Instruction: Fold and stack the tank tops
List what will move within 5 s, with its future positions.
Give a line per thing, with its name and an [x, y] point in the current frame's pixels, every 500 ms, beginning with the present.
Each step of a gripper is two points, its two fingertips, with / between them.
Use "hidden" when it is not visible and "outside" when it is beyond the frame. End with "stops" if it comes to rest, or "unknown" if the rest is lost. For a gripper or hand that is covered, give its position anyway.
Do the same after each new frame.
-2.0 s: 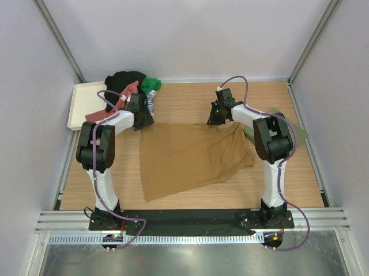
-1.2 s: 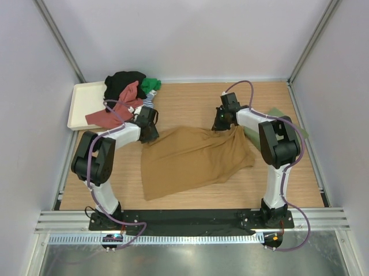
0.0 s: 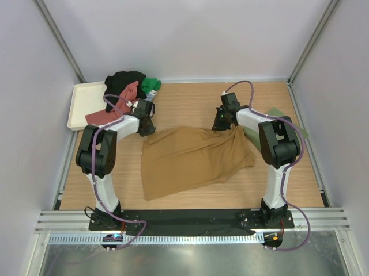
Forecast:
tan tank top: [191, 158] [192, 153] [192, 150] [192, 154] [193, 160] [194, 161] [194, 161] [193, 161] [186, 159] stops
robot's left gripper: [149, 134]/[152, 133] [149, 120]/[149, 120] [145, 118]/[145, 118] [145, 124]/[146, 124] [145, 143]/[145, 143] [142, 159]/[147, 157] [134, 151]/[147, 145] [142, 146]/[149, 142] [137, 142]/[137, 141] stops
robot's right gripper: [214, 129]/[214, 129] [213, 115]/[213, 116] [212, 114]/[213, 114] [215, 124]/[215, 124] [216, 143]/[217, 143] [221, 154]/[225, 156] [219, 135]/[230, 139] [216, 128]/[228, 132] [219, 125]/[231, 129] [219, 119]/[230, 123] [225, 124]/[226, 124]

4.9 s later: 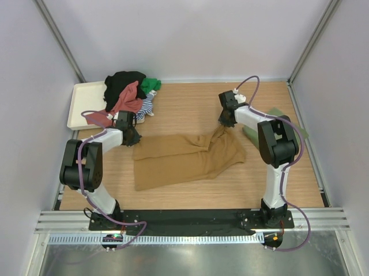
robot's left gripper: [137, 142]/[137, 142] [137, 142]/[137, 142] [137, 142]/[137, 142] [132, 143]/[139, 139] [138, 152]/[145, 147] [139, 159]/[146, 155] [140, 159]/[142, 158] [136, 154]/[136, 153] [131, 158]/[131, 157] [129, 162]/[133, 160] [123, 165]/[139, 154]
robot's right gripper: [224, 124]/[225, 124] [243, 124]/[245, 125] [241, 129]/[249, 135] [239, 122]/[245, 127] [214, 134]/[221, 137] [206, 142]/[211, 143] [205, 142]/[205, 142] [205, 143]/[205, 143] [206, 148]/[207, 148] [206, 153]/[208, 154] [208, 152]/[215, 154]

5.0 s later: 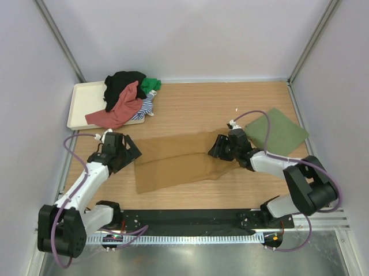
tan tank top: [188, 159] [188, 159] [188, 159] [188, 159] [188, 159] [188, 159] [187, 156] [187, 153] [188, 151] stops
robot's left gripper: [123, 165]/[139, 154] [133, 176]/[148, 165] [134, 184]/[148, 173] [130, 191]/[142, 181] [135, 192]/[141, 186] [141, 192]/[141, 192] [145, 183]/[145, 183] [140, 166]/[140, 166] [138, 159]/[138, 159] [135, 151]/[135, 151] [137, 148]/[137, 148]
robot's right gripper: [209, 153]/[217, 154] [206, 168]/[217, 168] [210, 180]/[220, 180] [209, 179]/[213, 179] [210, 178]/[211, 178] [210, 178]/[211, 178] [210, 172]/[211, 172] [210, 161]/[211, 161] [208, 151]/[210, 151] [209, 146]/[210, 146] [207, 142]/[211, 142]

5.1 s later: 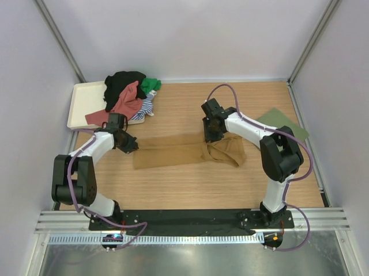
tan tank top: [190, 150] [190, 149] [190, 149] [189, 149] [191, 148] [194, 148] [194, 148] [193, 150] [197, 151] [197, 142] [197, 142]
robot's left gripper: [137, 148]/[137, 148] [127, 149]/[137, 138] [130, 159]/[140, 149] [131, 158]/[142, 149] [131, 161]/[141, 152] [134, 157]/[141, 151] [143, 151]/[144, 151] [149, 168]/[149, 168] [172, 192]/[172, 192] [187, 198]/[199, 192] [165, 185]/[178, 178]
robot's right gripper: [207, 141]/[211, 141] [217, 145]/[233, 146] [237, 157]/[248, 163] [239, 162]/[241, 162] [247, 146]/[248, 147] [246, 146]/[247, 147] [246, 142]/[246, 143] [239, 126]/[239, 126] [219, 108]/[219, 108] [200, 96]/[205, 100] [204, 94]/[214, 100]

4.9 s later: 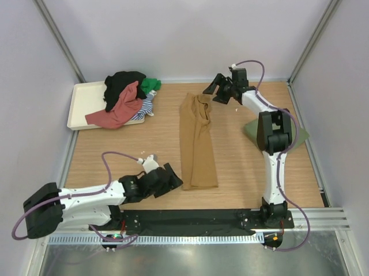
robot's left gripper: [168, 189]/[182, 182] [165, 149]/[175, 144] [182, 122]/[188, 119] [193, 114]/[200, 111] [199, 119]/[205, 118] [192, 118]/[192, 118] [191, 115]/[191, 115] [188, 119]/[193, 118] [175, 136]/[187, 133] [175, 186]/[185, 184] [184, 191]/[187, 191]
robot's right gripper: [203, 93]/[212, 100] [211, 136]/[219, 139] [215, 160]/[224, 162] [215, 165]/[223, 166] [215, 164]/[223, 166] [215, 166]/[222, 168] [211, 171]/[215, 172] [215, 182]/[216, 182] [216, 186]/[217, 186] [217, 189]/[217, 189] [217, 189]/[217, 189]

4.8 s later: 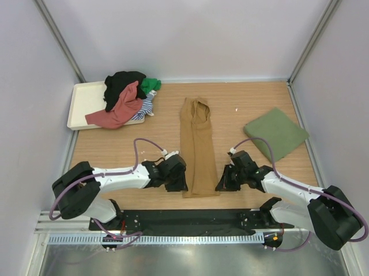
tan tank top: [198, 149] [198, 150] [198, 146] [196, 137] [196, 132] [196, 130] [197, 129] [197, 127] [198, 124] [198, 124] [201, 128]
robot's left gripper: [181, 189]/[187, 189] [186, 193]/[187, 193] [189, 183]/[189, 183] [181, 156]/[181, 156] [182, 141]/[182, 141] [182, 134]/[182, 134] [182, 130]/[183, 130] [182, 127]/[183, 127] [175, 119]/[184, 114] [181, 142]/[190, 139] [182, 158]/[188, 156]
robot's right gripper: [217, 189]/[217, 189] [217, 190]/[217, 190] [216, 178]/[216, 178] [210, 153]/[210, 153] [209, 139]/[209, 139] [210, 132]/[210, 132] [210, 128]/[210, 128] [210, 125]/[210, 125] [208, 111]/[220, 117] [211, 134]/[221, 139] [217, 152]/[217, 152]

